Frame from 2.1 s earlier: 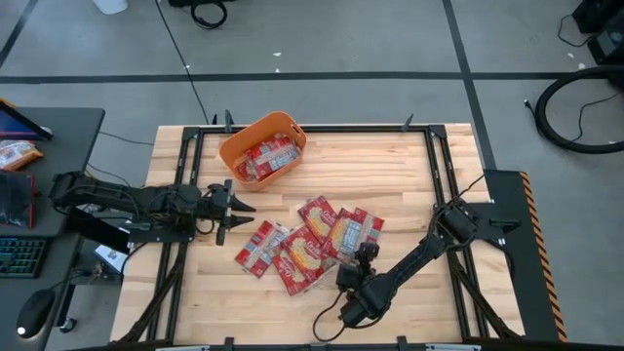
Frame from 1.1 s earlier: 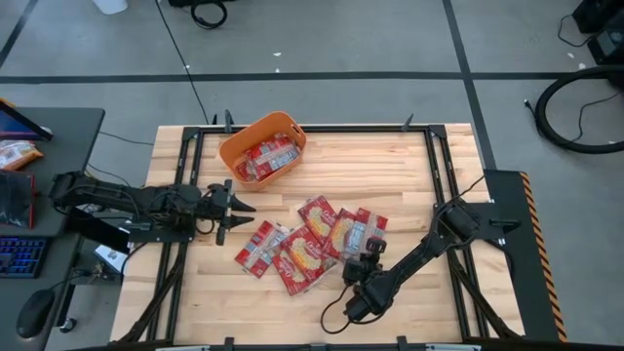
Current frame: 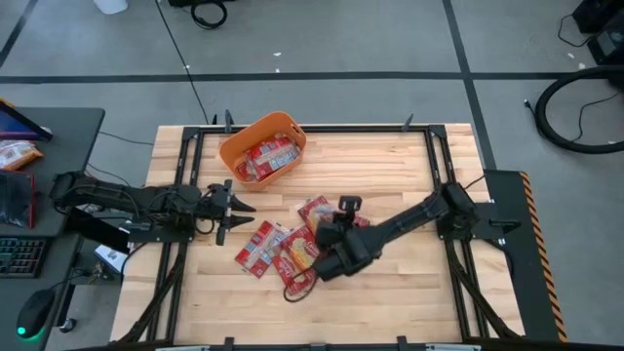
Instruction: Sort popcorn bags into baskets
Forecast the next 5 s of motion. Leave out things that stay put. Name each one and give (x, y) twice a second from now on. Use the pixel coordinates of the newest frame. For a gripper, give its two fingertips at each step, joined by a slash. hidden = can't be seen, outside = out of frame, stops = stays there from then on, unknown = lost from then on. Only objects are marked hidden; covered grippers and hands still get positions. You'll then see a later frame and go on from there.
red popcorn bag with blue label: (329, 227) (301, 208) (277, 175) (269, 161) (271, 159) stops
robot's left gripper: (256, 211)/(256, 219) (256, 209)/(255, 217) (245, 215)/(242, 224) (243, 217)/(240, 226) (243, 217)/(241, 226) (243, 213)/(242, 222) (243, 213)/(242, 222) (243, 212)/(242, 221) (244, 206)/(243, 214) stops
robot's right gripper: (336, 214)/(336, 214) (303, 190)/(303, 190) (269, 168)/(269, 167) (255, 145)/(255, 145) (271, 144)/(271, 144) (283, 135)/(286, 130) (282, 153)/(285, 146) (302, 217)/(303, 209) (328, 251)/(330, 242) (329, 265)/(332, 249) (334, 265)/(337, 250)

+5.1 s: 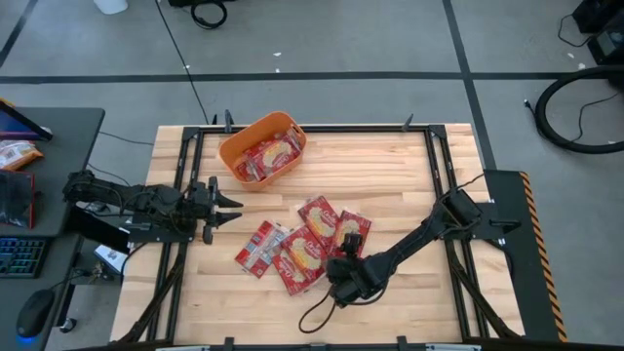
red popcorn bag: (349, 238) (353, 235) (355, 233) (336, 215) (317, 196) (294, 172) (276, 153) stops
robot's right gripper: (336, 264)/(339, 249) (342, 259)/(343, 248) (343, 252)/(343, 252) (333, 237)/(333, 237) (315, 197)/(315, 197) (299, 150)/(299, 150) (288, 123)/(288, 123) (280, 133)/(281, 133) (271, 145)/(273, 142) (285, 189)/(286, 185) (317, 216)/(319, 209)

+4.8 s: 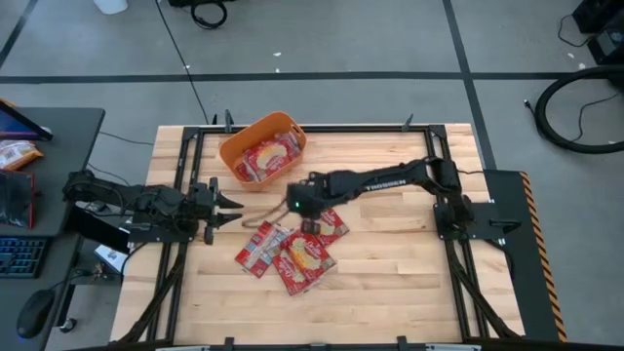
red popcorn bag: (307, 253) (307, 253) (307, 253) (307, 253) (308, 253) (309, 252) (301, 231) (291, 206) (277, 179) (267, 163) (267, 161)
robot's left gripper: (244, 207)/(244, 215) (265, 220)/(265, 228) (290, 232)/(290, 241) (299, 241)/(296, 257) (302, 253)/(294, 265) (300, 251)/(293, 261) (297, 252)/(296, 254) (293, 232)/(293, 232) (277, 174)/(277, 175) (265, 148)/(265, 148) (266, 149)/(268, 151)
robot's right gripper: (302, 210)/(303, 204) (331, 224)/(333, 218) (341, 220)/(344, 213) (340, 215)/(343, 208) (345, 220)/(347, 213) (343, 221)/(346, 215) (342, 223)/(344, 217) (342, 227)/(344, 220) (345, 229)/(347, 222) stops

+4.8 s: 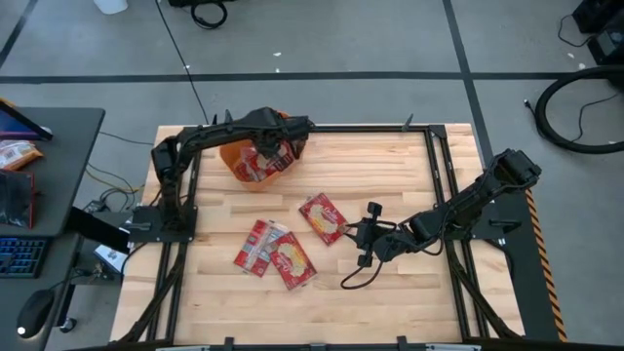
red popcorn bag: (292, 261) (292, 261) (292, 261) (292, 261) (292, 261) (292, 261) (292, 261) (292, 261) (292, 261) (287, 255) (280, 234)
robot's left gripper: (265, 149)/(266, 150) (268, 152)/(273, 158) (280, 165)/(284, 172) (280, 155)/(285, 162) (266, 160)/(270, 166) (274, 164)/(278, 171) (278, 222)/(275, 231) (283, 260)/(275, 273) (283, 258)/(275, 268) (275, 258)/(274, 261) (274, 246)/(273, 248)

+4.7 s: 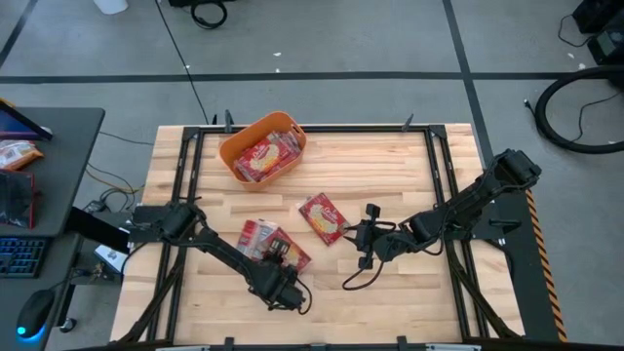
red popcorn bag: (285, 253) (277, 221) (269, 189) (261, 158) stops
red popcorn bag: (324, 218) (324, 218) (324, 218) (324, 218) (324, 218) (324, 218) (324, 218) (325, 218) (327, 213) (325, 203) (314, 175)
robot's left gripper: (272, 259)/(272, 259) (277, 224)/(276, 225) (269, 169)/(269, 171) (262, 156)/(265, 161) (300, 186)/(299, 197) (314, 214)/(309, 224) (305, 210)/(301, 218) (306, 206)/(302, 214) (306, 211)/(304, 214) (309, 203)/(309, 204) (305, 170)/(305, 170)

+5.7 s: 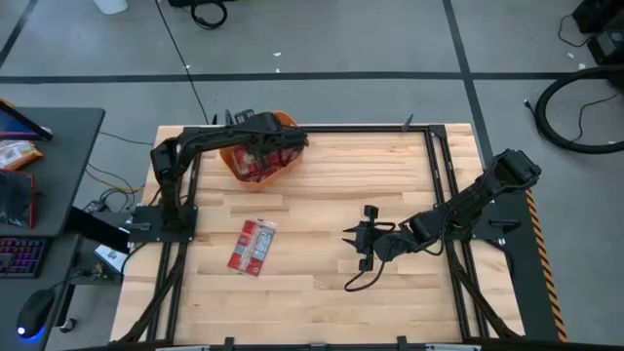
red popcorn bag with blue label: (252, 248) (252, 248) (252, 248) (252, 248) (253, 250) (254, 250) (259, 245) (267, 223) (260, 191) (248, 161) (250, 157)
robot's left gripper: (247, 140)/(248, 140) (243, 153)/(246, 159) (257, 190)/(260, 198) (251, 234)/(254, 242) (248, 233)/(252, 239) (258, 239)/(258, 240) (265, 233)/(265, 233) (269, 214)/(269, 214) (264, 183)/(264, 183) (250, 136)/(251, 136) (251, 134)/(252, 137)

